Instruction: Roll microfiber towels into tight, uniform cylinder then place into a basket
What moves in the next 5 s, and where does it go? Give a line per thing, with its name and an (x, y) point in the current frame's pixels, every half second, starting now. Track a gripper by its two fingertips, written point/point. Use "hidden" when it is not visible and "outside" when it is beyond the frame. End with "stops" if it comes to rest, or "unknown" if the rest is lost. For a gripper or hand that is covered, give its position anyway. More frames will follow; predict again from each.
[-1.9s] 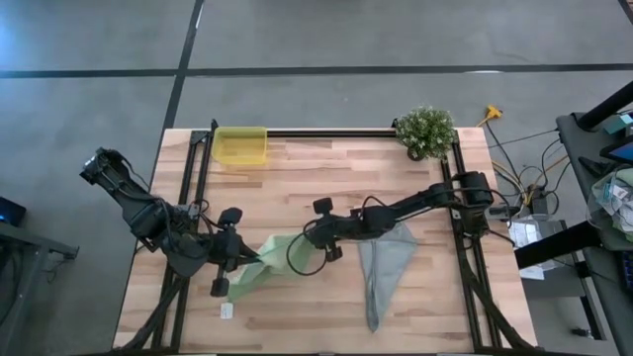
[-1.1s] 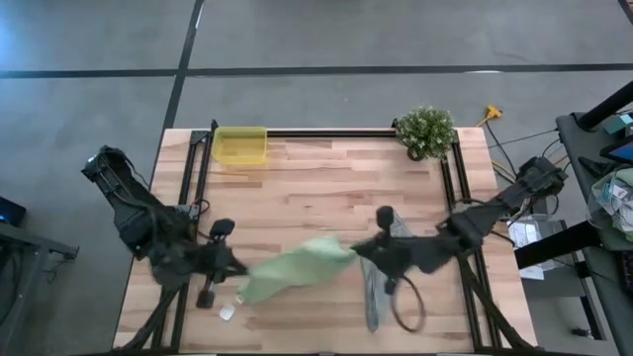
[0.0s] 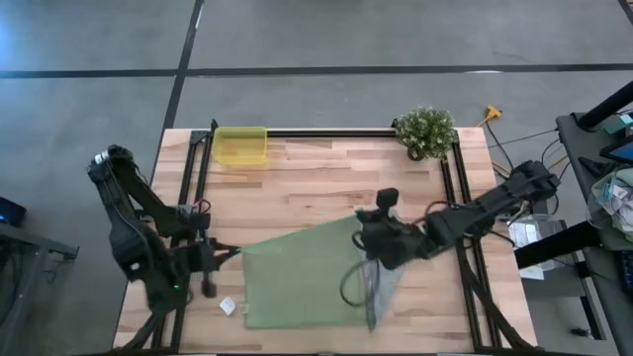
green microfiber towel: (306, 277) (302, 269) (301, 273) (301, 277) (302, 278) (302, 280) (302, 281) (302, 282) (302, 282) (300, 278) (299, 265)
robot's left gripper: (243, 248)/(243, 248) (244, 233)/(244, 233) (251, 260)/(251, 260) (254, 280)/(254, 280) (252, 289)/(252, 289) (250, 294)/(250, 294) (248, 298)/(248, 298) (246, 297)/(246, 297) (247, 301)/(247, 301) (242, 267)/(242, 267) (233, 232)/(233, 232)
robot's right gripper: (355, 210)/(355, 210) (344, 199)/(344, 199) (348, 232)/(348, 232) (360, 265)/(360, 265) (362, 275)/(362, 275) (363, 284)/(363, 284) (364, 293)/(364, 293) (361, 299)/(361, 299) (361, 299)/(361, 299) (346, 254)/(346, 254) (342, 199)/(342, 199)

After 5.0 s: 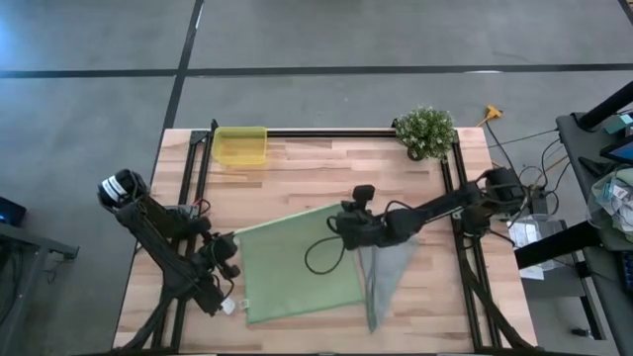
green microfiber towel: (299, 265) (299, 269) (300, 274) (301, 277) (301, 278) (302, 280) stops
robot's left gripper: (233, 232)/(233, 232) (234, 247)/(234, 247) (248, 281)/(248, 281) (246, 288)/(246, 288) (244, 295)/(244, 295) (246, 304)/(246, 304) (244, 308)/(244, 308) (247, 312)/(247, 312) (249, 318)/(249, 318) (250, 320)/(250, 321) (244, 328)/(244, 338)
robot's right gripper: (342, 199)/(342, 199) (345, 229)/(345, 229) (358, 270)/(358, 270) (359, 285)/(359, 285) (358, 288)/(358, 287) (360, 296)/(360, 296) (360, 298)/(360, 298) (362, 301)/(362, 301) (362, 298)/(362, 298) (362, 298)/(361, 295) (362, 302)/(359, 291)

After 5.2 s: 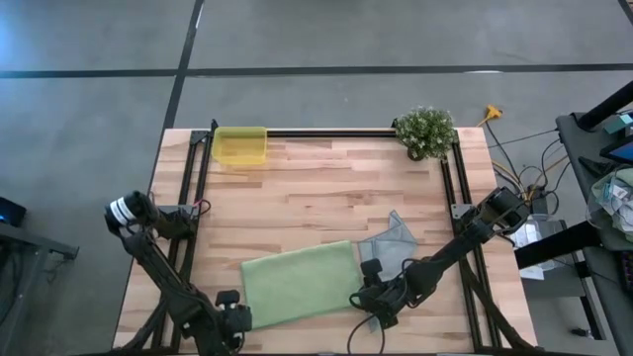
green microfiber towel: (302, 284) (302, 284) (302, 284) (302, 284) (301, 283) (299, 281) (297, 279) (296, 279) (295, 279) (294, 274) (293, 267)
robot's left gripper: (244, 330)/(243, 341) (254, 287)/(255, 296) (260, 271)/(262, 279) (254, 269)/(256, 277) (251, 277)/(253, 285) (251, 285)/(254, 293) (256, 298)/(258, 306) (259, 312)/(261, 320) (251, 284)/(251, 292) (248, 292)/(249, 300) (252, 302)/(253, 311)
robot's right gripper: (363, 302)/(359, 291) (359, 299)/(356, 289) (351, 274)/(351, 266) (352, 264)/(351, 257) (342, 258)/(342, 252) (334, 243)/(334, 238) (317, 230)/(317, 225) (321, 225)/(322, 219) (332, 260)/(332, 254) (322, 242)/(322, 238) (319, 230)/(319, 225)

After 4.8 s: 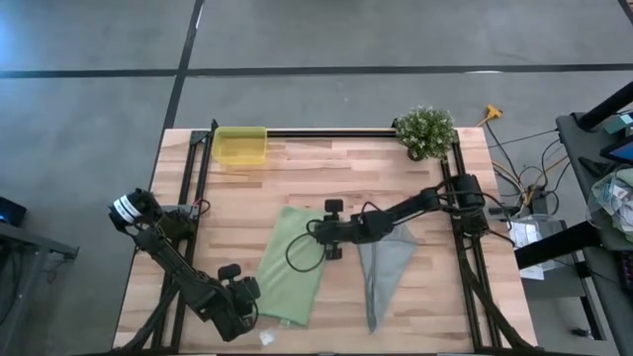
robot's left gripper: (250, 296)/(252, 304) (253, 296)/(253, 305) (247, 303)/(244, 311) (248, 306)/(244, 313) (255, 310)/(252, 317) (256, 316)/(252, 324) (263, 320)/(259, 327) (269, 324)/(266, 332) (274, 322)/(271, 330) (278, 323)/(275, 332) (272, 326)/(269, 334)
robot's right gripper: (318, 228)/(318, 223) (322, 254)/(321, 248) (330, 301)/(327, 297) (332, 303)/(325, 293) (333, 304)/(327, 292) (335, 306)/(329, 295) (331, 313)/(323, 303) (332, 316)/(325, 307) (336, 316)/(328, 307) (328, 321)/(320, 313) (326, 320)/(323, 316)

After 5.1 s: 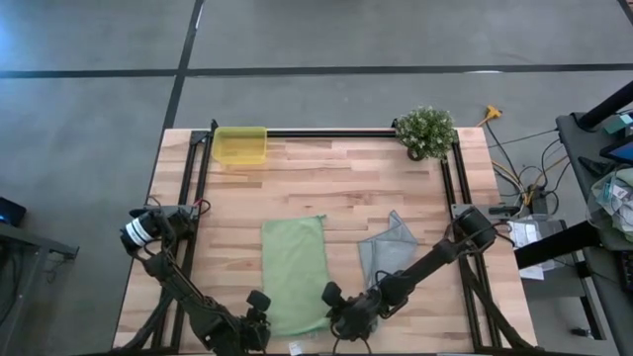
robot's left gripper: (269, 324)/(266, 332) (267, 323)/(264, 332) (267, 325)/(264, 333) (267, 325)/(264, 334) (266, 326)/(263, 335) (264, 328)/(261, 337) (267, 331)/(264, 340) (273, 329)/(268, 337) (279, 325)/(274, 333) (284, 323)/(280, 331) (284, 328)/(283, 330)
robot's right gripper: (328, 317)/(326, 314) (327, 313)/(327, 313) (330, 319)/(329, 317) (329, 325)/(322, 317) (324, 321)/(323, 321) (317, 311)/(317, 311) (316, 310)/(316, 310) (319, 309)/(319, 308) (322, 308)/(322, 307) (322, 308)/(322, 307) (331, 314)/(330, 314)

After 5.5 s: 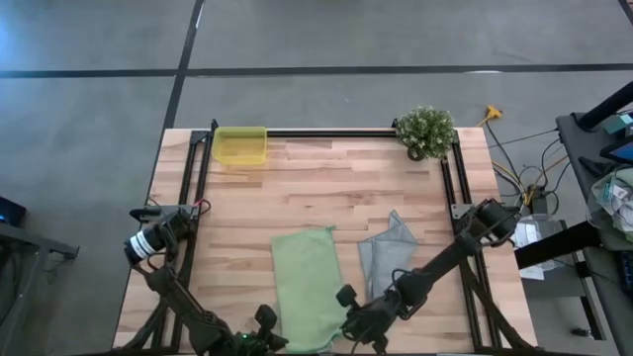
green microfiber towel: (308, 290) (306, 277) (305, 269) (305, 266) (305, 264) (305, 261) stops
robot's left gripper: (288, 343)/(288, 343) (282, 313)/(282, 313) (281, 288)/(281, 288) (281, 282)/(281, 282) (275, 270)/(275, 270) (276, 262)/(276, 262) (276, 257)/(276, 257) (276, 264)/(276, 264) (279, 272)/(279, 272) (275, 265)/(275, 265) (273, 261)/(273, 261)
robot's right gripper: (340, 329)/(340, 329) (334, 303)/(333, 302) (329, 275)/(329, 275) (326, 270)/(326, 270) (326, 255)/(326, 255) (325, 251)/(325, 251) (325, 245)/(325, 245) (326, 252)/(326, 252) (332, 261)/(332, 261) (326, 243)/(326, 242) (326, 236)/(326, 236)

